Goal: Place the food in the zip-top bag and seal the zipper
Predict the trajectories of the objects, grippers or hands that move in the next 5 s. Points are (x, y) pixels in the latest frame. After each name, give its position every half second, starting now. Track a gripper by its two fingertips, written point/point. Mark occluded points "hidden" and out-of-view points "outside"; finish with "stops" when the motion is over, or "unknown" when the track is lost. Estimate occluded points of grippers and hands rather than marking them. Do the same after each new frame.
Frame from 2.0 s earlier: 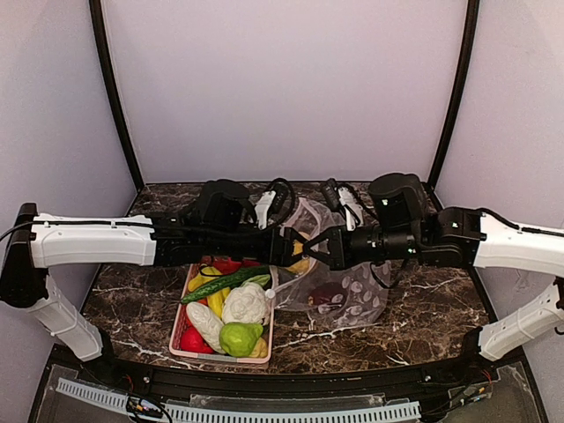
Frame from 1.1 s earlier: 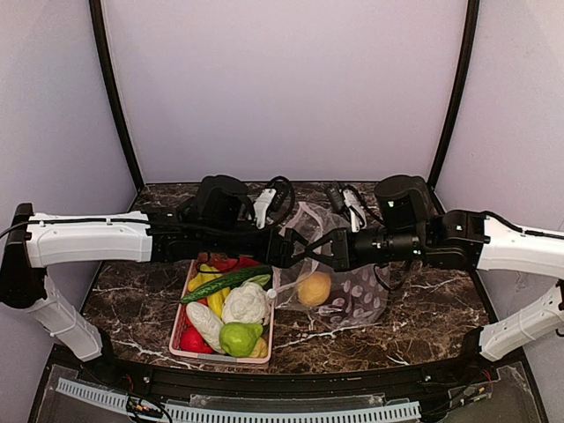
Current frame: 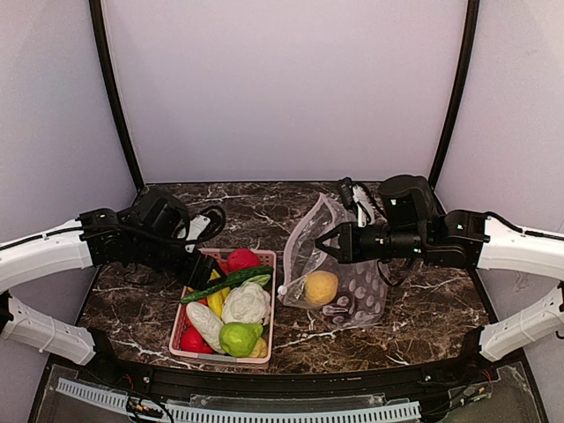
clear zip-top bag: (332, 269) (332, 269) (332, 269) (332, 269) (334, 268) (323, 250) (303, 230) (302, 238) (297, 244) (289, 255) (289, 257)
yellow-orange round fruit: (321, 287) (321, 287) (321, 287) (321, 287) (322, 286) (314, 268) (302, 250) (302, 256) (300, 259) (301, 263) (302, 264)
green cucumber: (226, 282) (226, 282) (226, 282) (226, 281) (219, 267) (217, 251) (220, 241) (230, 251) (245, 268) (263, 258) (280, 263)
left gripper: (225, 275)/(211, 290) (224, 284)/(211, 295) (222, 284)/(211, 295) (219, 284)/(211, 294) (213, 274)/(205, 282) (209, 259)/(203, 267) (210, 250)/(206, 257) (220, 260)/(216, 268) (239, 273)/(234, 282) (255, 262)/(250, 270) (260, 252)/(257, 257)
right gripper: (315, 241)/(315, 244) (315, 241)/(315, 244) (314, 241)/(314, 245) (314, 241)/(314, 245) (316, 240)/(316, 243) (309, 230)/(309, 233) (295, 225)/(296, 228) (294, 233)/(295, 236) (286, 240)/(287, 243) (274, 254)/(275, 257) (268, 256)/(269, 260)

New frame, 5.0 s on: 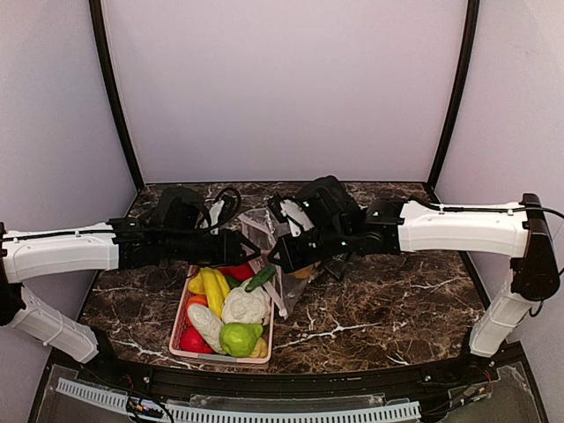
clear zip-top bag: (289, 257) (290, 257) (290, 258) (290, 258) (291, 258) (294, 259) (295, 257) (295, 257) (296, 257) (299, 252) (300, 252)
green cucumber: (279, 263) (289, 263) (290, 263) (291, 263) (294, 264) (296, 264) (298, 264) (298, 264) (298, 264) (301, 263) (303, 263)
left gripper: (261, 251)/(258, 256) (244, 257)/(242, 263) (259, 284)/(257, 290) (265, 291)/(263, 296) (271, 289)/(269, 294) (275, 280)/(272, 286) (281, 283)/(278, 289) (283, 283)/(280, 289) (282, 283)/(279, 289) (260, 280)/(256, 286) (216, 290)/(212, 297)
right gripper: (268, 256)/(269, 260) (269, 256)/(270, 259) (270, 256)/(271, 260) (271, 256)/(271, 259) (271, 256)/(272, 260) (272, 259)/(273, 262) (276, 256)/(277, 259) (276, 256)/(277, 259) (278, 255)/(279, 258) (284, 251)/(285, 254) (286, 250)/(287, 254)

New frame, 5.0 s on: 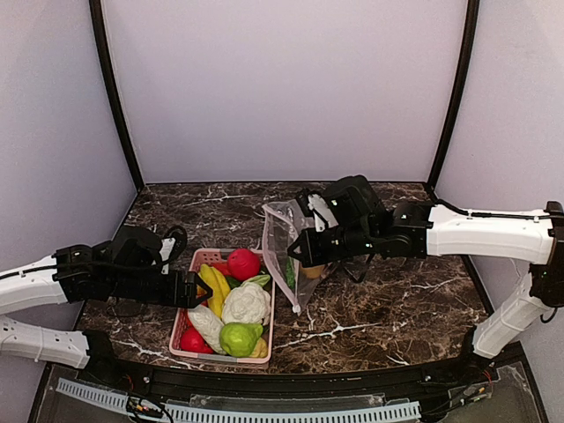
clear zip-top bag: (300, 252) (300, 252) (300, 253) (300, 253) (300, 253) (300, 252) (297, 250) (293, 245) (293, 241) (296, 245) (297, 247)
yellow-orange round fruit: (311, 263) (312, 263) (313, 263) (313, 263) (313, 263) (312, 263) (309, 265) (299, 267) (291, 269) (293, 274) (293, 279)
green cucumber: (303, 263) (303, 263) (304, 263) (304, 263) (304, 263) (303, 263) (299, 263) (290, 261) (282, 260) (284, 265) (285, 268)
white radish: (207, 326) (207, 326) (208, 326) (207, 320) (203, 298) (202, 261) (218, 228) (245, 221) (258, 235) (284, 241) (313, 259)
left gripper: (212, 291)/(209, 298) (211, 303)/(208, 313) (211, 305)/(207, 315) (209, 299)/(205, 308) (203, 275)/(199, 283) (198, 237)/(192, 246) (209, 206)/(201, 216) (235, 202)/(226, 214) (250, 218)/(242, 231) (277, 222)/(271, 236) (277, 222)/(272, 236)
right gripper: (286, 250)/(287, 254) (286, 251)/(287, 255) (286, 252)/(287, 256) (286, 252)/(287, 256) (286, 252)/(287, 256) (285, 250)/(286, 254) (282, 247)/(283, 251) (277, 239)/(278, 243) (274, 229)/(275, 232) stops

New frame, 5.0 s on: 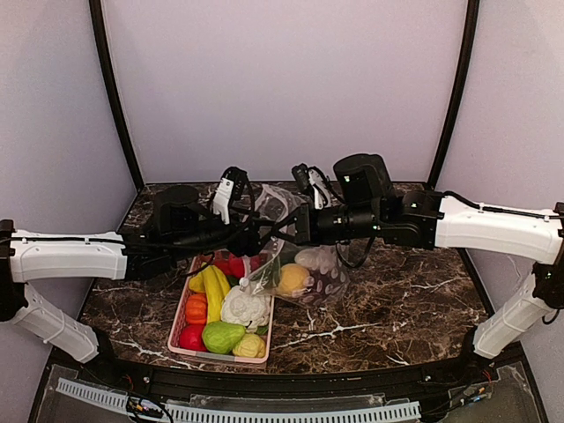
white cauliflower: (246, 306) (246, 306) (246, 306) (246, 306) (246, 306) (246, 306) (247, 306) (248, 306) (245, 299) (238, 282) (224, 258)
left gripper: (277, 222)/(271, 236) (259, 225)/(255, 234) (244, 258)/(241, 266) (240, 282)/(236, 293) (235, 293)/(232, 302) (239, 297)/(235, 307) (243, 301)/(238, 311) (247, 306)/(240, 315) (241, 299)/(236, 308) (231, 282)/(226, 291) (214, 258)/(209, 266)
right gripper: (271, 229)/(272, 233) (281, 226)/(281, 230) (291, 226)/(291, 230) (293, 226)/(293, 229) (292, 227)/(292, 231) (292, 228)/(292, 232) stops

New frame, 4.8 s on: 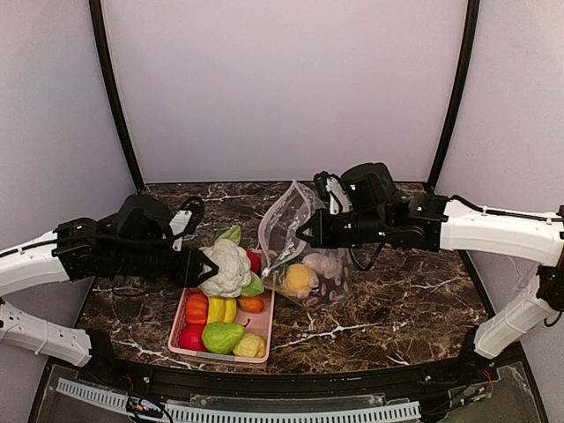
clear zip-top bag: (306, 249) (305, 250) (304, 251) (306, 253) (308, 256) (312, 258) (316, 255) (322, 251) (327, 254) (331, 260) (330, 263)
yellow-orange round fruit: (300, 280) (299, 281) (299, 282) (300, 284) (302, 285) (307, 288) (313, 284) (322, 278) (328, 279) (329, 284) (330, 286)
green cucumber: (295, 266) (295, 266) (295, 267) (296, 268) (300, 270) (303, 270) (308, 268) (312, 266) hidden hidden hidden
white radish: (322, 265) (321, 265) (321, 266) (322, 267) (324, 268) (326, 270) (330, 266) (333, 255) (338, 252) (344, 257) (343, 260)
white cauliflower: (227, 267) (223, 235) (250, 205) (274, 209) (264, 220) (268, 228) (276, 232) (287, 237) (298, 243) (308, 245) (309, 249)
left gripper: (218, 267)/(213, 275) (210, 235)/(206, 243) (236, 204)/(232, 213) (262, 208)/(258, 216) (254, 220)/(249, 229) (262, 227)/(257, 236) (270, 231)/(265, 239) (281, 234)/(277, 242) (292, 235)/(287, 244) (298, 234)/(293, 245) (300, 236)/(296, 247)
right gripper: (295, 232)/(295, 235) (294, 232)/(294, 235) (289, 232)/(289, 236) (291, 233)/(291, 236) (293, 234)/(293, 237) (290, 228)/(290, 231) (295, 221)/(295, 224) stops

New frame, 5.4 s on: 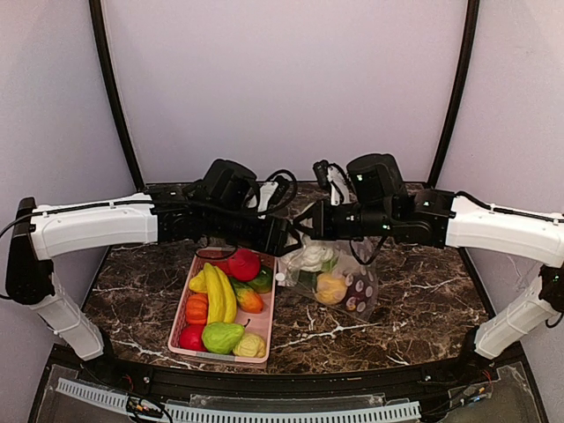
clear zip-top bag: (330, 265) (326, 267) (325, 267) (326, 266) (327, 253) (328, 240) (330, 240) (329, 248) (328, 256) (327, 262) (327, 262)
white cauliflower: (310, 252) (303, 262) (301, 263) (303, 263) (313, 253) (325, 243) (331, 242) (327, 251) (324, 260) (321, 266) (321, 266)
left gripper: (301, 238)/(299, 249) (288, 231)/(285, 238) (280, 249)/(278, 255) (278, 260)/(276, 265) (292, 235)/(290, 240) (308, 207)/(306, 212) (309, 207)/(307, 212) (286, 225)/(283, 231) (263, 243)/(259, 250) (247, 255)/(243, 265) (253, 255)/(247, 266)
right gripper: (293, 221)/(293, 225) (293, 226)/(293, 229) (293, 226)/(293, 230) (296, 225)/(296, 229) (310, 219)/(310, 222) (328, 210)/(328, 213) (338, 204)/(338, 207) (329, 213)/(329, 216) (320, 222)/(320, 225) (314, 228)/(314, 232) (313, 229)/(313, 232)

